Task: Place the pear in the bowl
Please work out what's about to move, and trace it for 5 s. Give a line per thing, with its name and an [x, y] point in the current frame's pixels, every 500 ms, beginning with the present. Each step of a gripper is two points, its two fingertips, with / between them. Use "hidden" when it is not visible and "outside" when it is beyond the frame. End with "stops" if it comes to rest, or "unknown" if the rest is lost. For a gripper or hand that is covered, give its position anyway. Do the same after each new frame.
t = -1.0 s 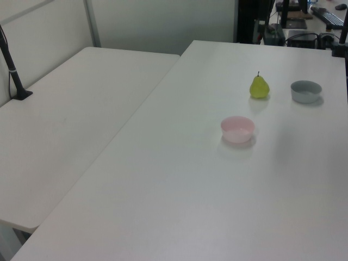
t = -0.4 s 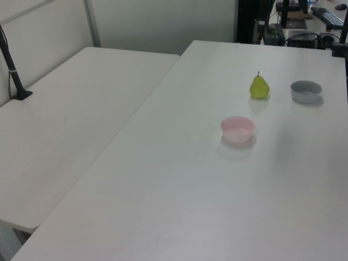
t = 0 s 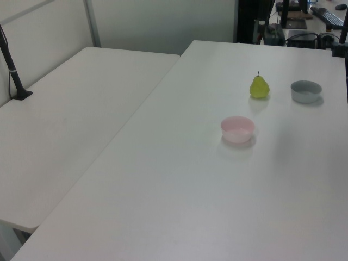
green pear: [259, 88] [259, 88] [259, 88] [259, 88] [259, 88] [259, 88] [259, 87] [259, 85] [261, 75] [266, 54] [267, 40]
gripper: [265, 26]/[261, 33] [264, 24]/[266, 33] [269, 20]/[272, 29] [267, 40]/[267, 49] [262, 57]/[261, 67] [262, 71]/[260, 81] [261, 80]/[259, 90] [260, 84]/[259, 90] [261, 74]/[260, 81] [267, 51]/[266, 57] [268, 34]/[269, 39]

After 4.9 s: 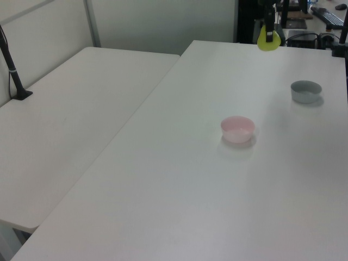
green pear: [269, 39] [262, 45] [254, 69] [245, 96] [238, 113] [237, 122] [237, 126] stops
gripper: [269, 37]/[269, 42] [265, 34]/[264, 39] [253, 64]/[253, 70] [247, 92]/[247, 99] [238, 108]/[238, 116] [237, 118]/[237, 126] [237, 117]/[236, 129] [238, 108]/[236, 121] [250, 75]/[246, 86] [269, 45]/[264, 55] [276, 32]/[270, 41]

